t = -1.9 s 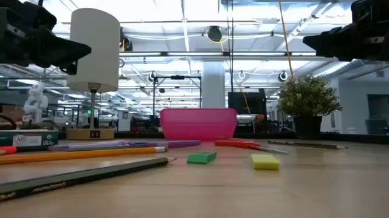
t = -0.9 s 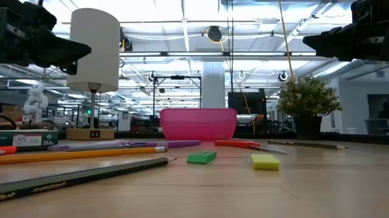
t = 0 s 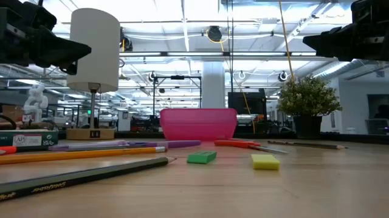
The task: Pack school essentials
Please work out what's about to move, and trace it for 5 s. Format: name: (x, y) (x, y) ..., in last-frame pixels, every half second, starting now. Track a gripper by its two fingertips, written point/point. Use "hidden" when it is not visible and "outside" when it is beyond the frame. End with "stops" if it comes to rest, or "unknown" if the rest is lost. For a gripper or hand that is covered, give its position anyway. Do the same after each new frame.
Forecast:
robot's left gripper: (89, 49)/(87, 48) (89, 49)/(87, 48) (89, 49)/(87, 48) (89, 49)/(87, 48) (85, 23)/(82, 21) (89, 2)/outside outside outside outside outside outside
robot's right gripper: (305, 45)/(305, 45) (305, 45)/(305, 45) (305, 45)/(305, 45) (305, 45)/(305, 45) (305, 45)/(305, 45) (305, 45)/(305, 45) (305, 47)/(305, 47) (306, 55)/(306, 55) (307, 54)/(307, 54) (300, 4)/(300, 4) outside

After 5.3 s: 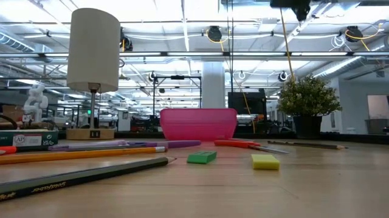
light purple pen: (89, 145) (89, 145) (89, 145) (89, 145) (89, 145) (89, 145) (91, 141) (93, 138) (97, 128) (109, 90) (141, 39)
robot's left gripper: outside outside (107, 77)/(108, 76) (92, 115)/(99, 115) (90, 139)/(98, 142) (89, 141)/(98, 145) (93, 149)/(96, 150) (93, 149)/(95, 150) (101, 132)/(103, 132) (116, 91)/(118, 89) (147, 37)/(148, 34)
robot's right gripper: (271, 5)/(271, 5) (272, 24)/(272, 24) (276, 30)/(276, 30) (275, 28)/(275, 28) (275, 28)/(275, 28) (276, 26)/(276, 26) (285, 15)/(285, 15) outside stops

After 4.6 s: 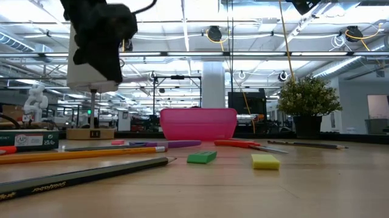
light purple pen: (115, 82) (148, 28) (162, 8) (173, 30) (184, 51) (196, 73) (195, 92) (194, 107) hidden hidden hidden
robot's left gripper: (119, 82)/(121, 80) (152, 29)/(153, 26) (171, 5)/(172, 3) (182, 13)/(182, 12) (189, 44)/(189, 43) (196, 76)/(196, 75) (196, 99)/(196, 100) (194, 108)/(193, 108) (191, 111)/(191, 111) (192, 112)/(192, 112) (189, 114)/(189, 113)
robot's right gripper: outside outside outside outside outside (290, 1)/(290, 1) (292, 5)/(292, 5) stops

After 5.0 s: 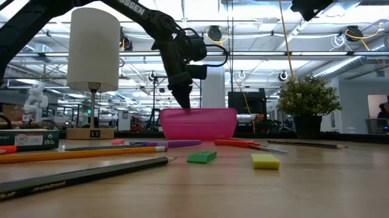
robot's left gripper: (189, 114)/(189, 113) (189, 114)/(189, 113) (190, 105)/(190, 105) (188, 58)/(190, 56) (174, 49)/(175, 46) (165, 65)/(167, 63) (167, 64)/(168, 62) (166, 62)/(167, 60) (166, 60)/(167, 57) (166, 58)/(166, 55) (168, 57)/(168, 54)
robot's right gripper: (293, 7)/(293, 7) (293, 7)/(293, 7) (293, 7)/(293, 7) (291, 40)/(290, 42) (293, 82)/(292, 83) (292, 111)/(291, 110) (290, 129)/(290, 128) (290, 125)/(286, 123) (290, 126)/(289, 126) (291, 132)/(294, 133) (292, 138)/(294, 138)

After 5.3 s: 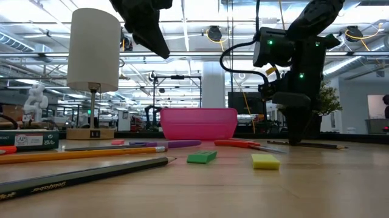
dark pencil: (307, 145) (307, 144) (309, 137) (296, 108) (277, 73) (258, 47) (234, 42) (215, 54) (204, 74) (198, 92) hidden
robot's left gripper: (168, 57)/(168, 54) (168, 57)/(168, 54) (168, 56)/(169, 53) (170, 55)/(170, 52) (162, 60)/(163, 58) (155, 50)/(155, 47) (146, 45)/(146, 41) stops
robot's right gripper: (295, 144)/(297, 143) (301, 148)/(301, 148) (300, 137)/(301, 137) (292, 106)/(292, 106) (271, 70)/(271, 71) (253, 44)/(253, 45) (230, 40)/(231, 40) (211, 54)/(211, 54) (204, 72)/(204, 72) (199, 96)/(199, 96) (198, 107)/(198, 108)

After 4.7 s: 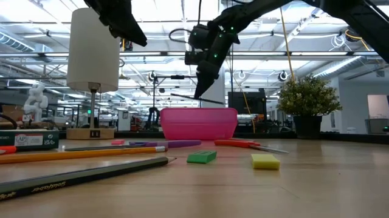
robot's left gripper: (146, 45)/(146, 41) (146, 44)/(146, 40) (146, 44)/(146, 40) (146, 44)/(146, 40) (139, 46)/(139, 42) (129, 55)/(129, 49) (105, 106)/(105, 104) (101, 119)/(98, 116) (103, 120)/(101, 119) (104, 134)/(101, 135) (108, 139)/(106, 143)
robot's right gripper: (198, 99)/(198, 99) (200, 115)/(200, 115) (201, 120)/(201, 120) (200, 115)/(200, 115) (209, 66)/(210, 67) (244, 58)/(244, 59) (263, 66)/(262, 67) (276, 60)/(274, 62) stops

